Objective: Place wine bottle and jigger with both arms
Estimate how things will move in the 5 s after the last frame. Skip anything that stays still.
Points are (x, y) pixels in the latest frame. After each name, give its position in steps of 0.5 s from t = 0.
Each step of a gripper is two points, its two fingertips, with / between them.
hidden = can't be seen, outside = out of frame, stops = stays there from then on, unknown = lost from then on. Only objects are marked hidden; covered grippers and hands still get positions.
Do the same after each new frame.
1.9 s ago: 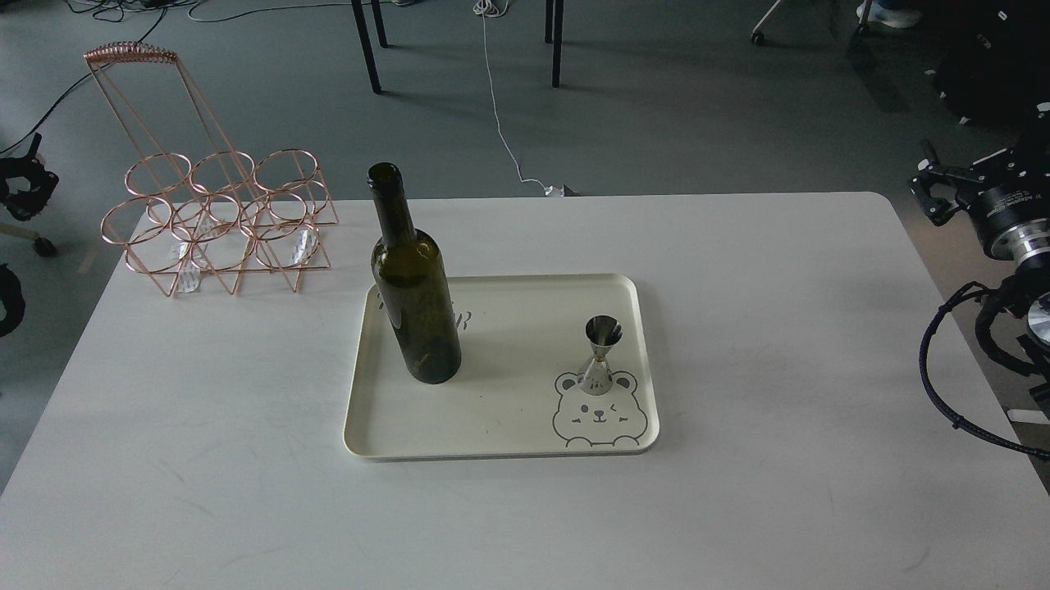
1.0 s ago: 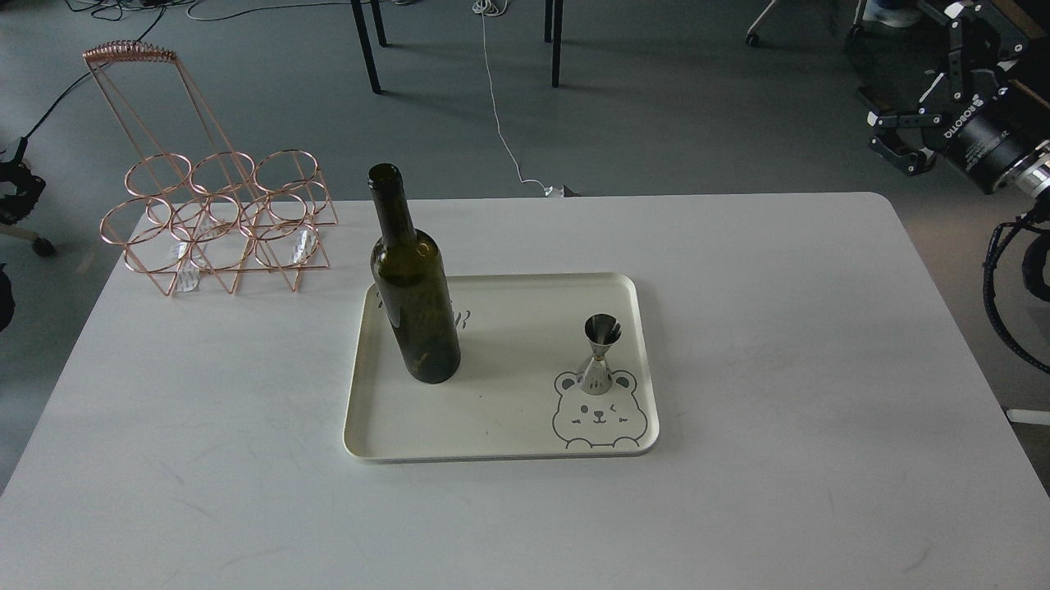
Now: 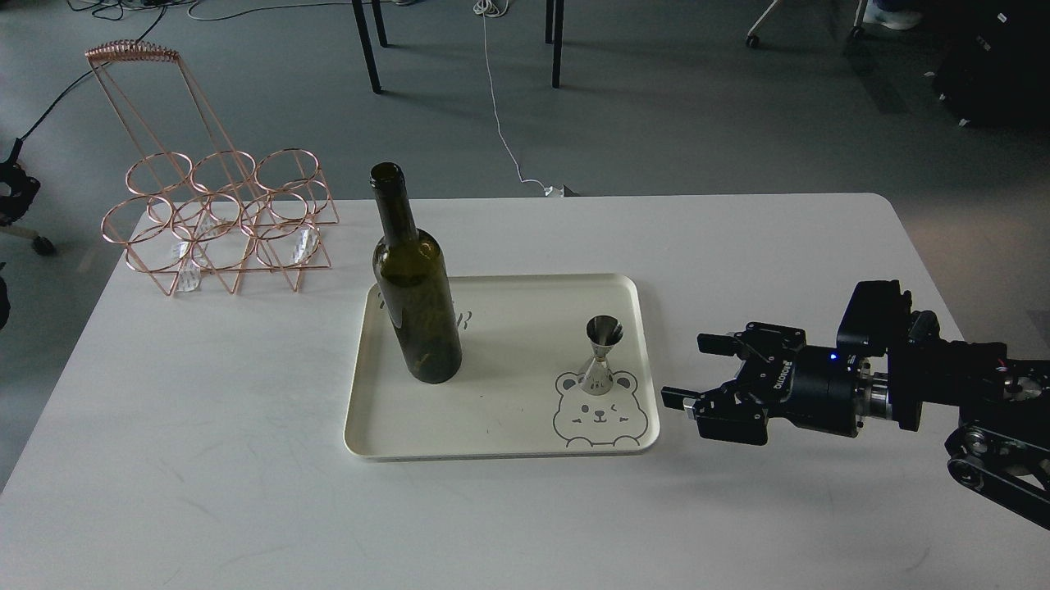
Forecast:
steel jigger: (600, 354) (600, 354) (600, 354) (600, 354) (600, 346) (600, 327) (670, 262) (805, 260) (853, 301) (836, 339) (833, 347)
robot's right gripper: (658, 402)/(691, 354) (600, 385)/(632, 343) (590, 366)/(620, 328) (581, 348)/(604, 320) (584, 342)/(591, 332) (582, 323)/(585, 319) (646, 259)/(648, 257) (803, 249)/(806, 247) (852, 290)/(856, 289) (819, 330)/(831, 326) (803, 339)/(839, 326)

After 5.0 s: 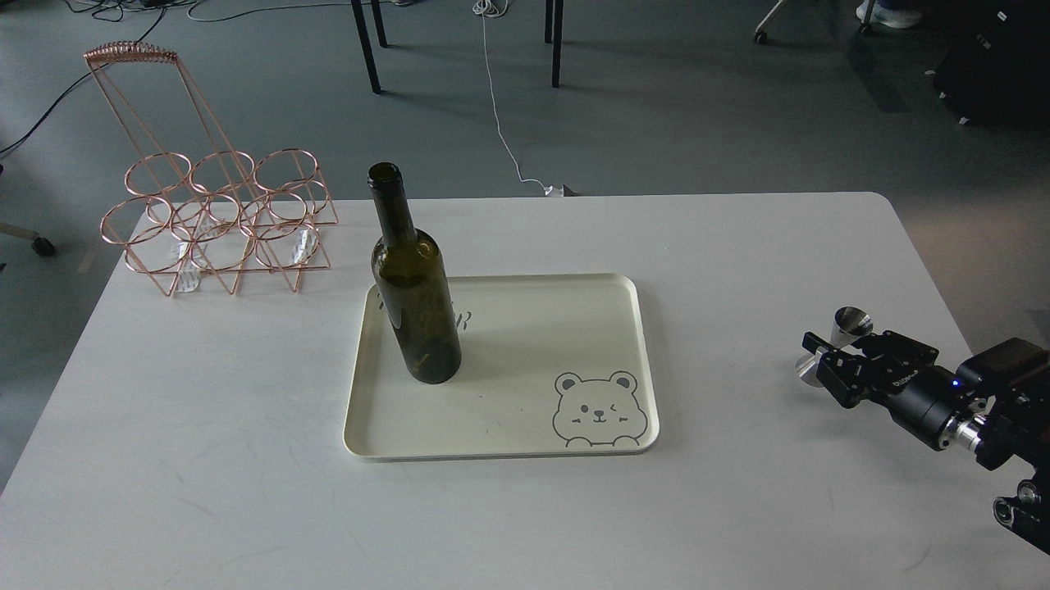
dark green wine bottle: (415, 284) (415, 284) (415, 284) (415, 284) (415, 284) (415, 284) (415, 284) (415, 284) (415, 284) (399, 246) (383, 207)
robot's left gripper: outside outside outside outside outside (289, 56)/(233, 38) (357, 178)/(304, 129) (412, 205)/(366, 159) (412, 205)/(381, 177) (398, 192)/(381, 178) (374, 135)/(362, 125)
robot's right gripper: (802, 339)/(839, 326) (848, 323)/(900, 299) (894, 41)/(954, 35) outside/(973, 29) outside/(995, 86) outside/(1028, 119) outside/(1028, 116) stops

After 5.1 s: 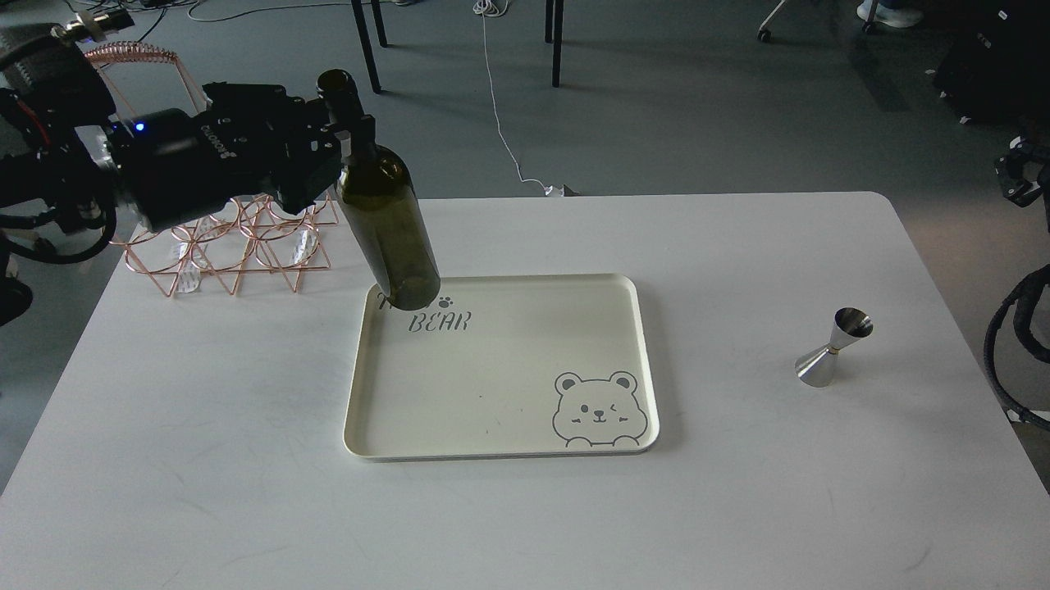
dark green wine bottle: (381, 202) (272, 121) (223, 90) (226, 98) (226, 110) (234, 139) (249, 154) (253, 167) (257, 184) stops
robot's left gripper: (361, 112)/(349, 102) outside outside outside outside (190, 22)/(178, 18) (209, 43)/(195, 39) (222, 70)/(205, 65) (243, 74)/(197, 60) (235, 49)/(176, 39) outside

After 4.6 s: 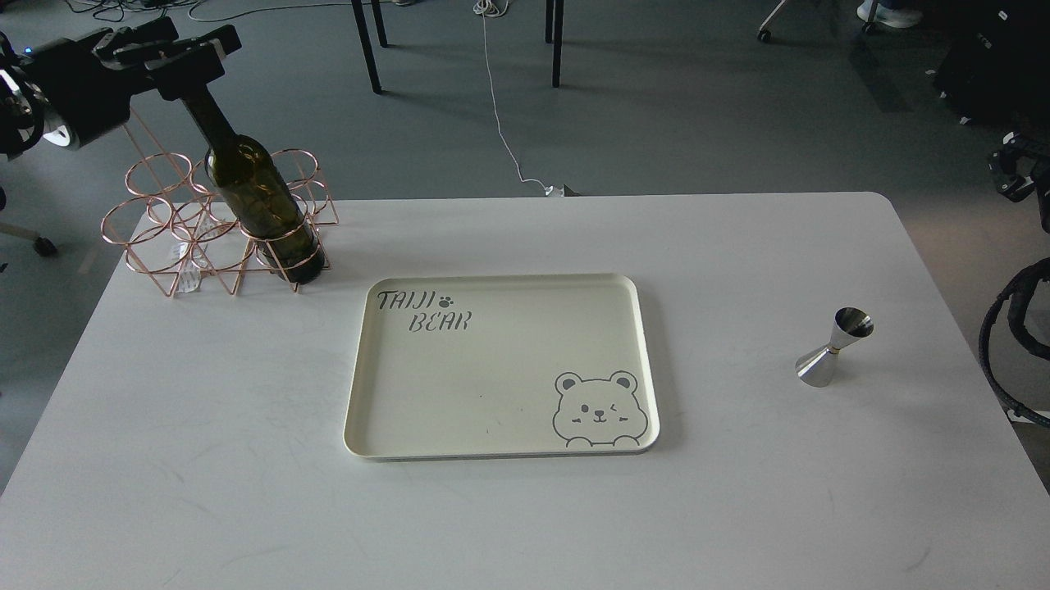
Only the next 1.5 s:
robot's left gripper: (212, 7)/(154, 6) outside outside outside
robot's right gripper: outside/(1029, 104) outside/(1034, 98) outside/(1019, 111) (1048, 125)/(960, 162)

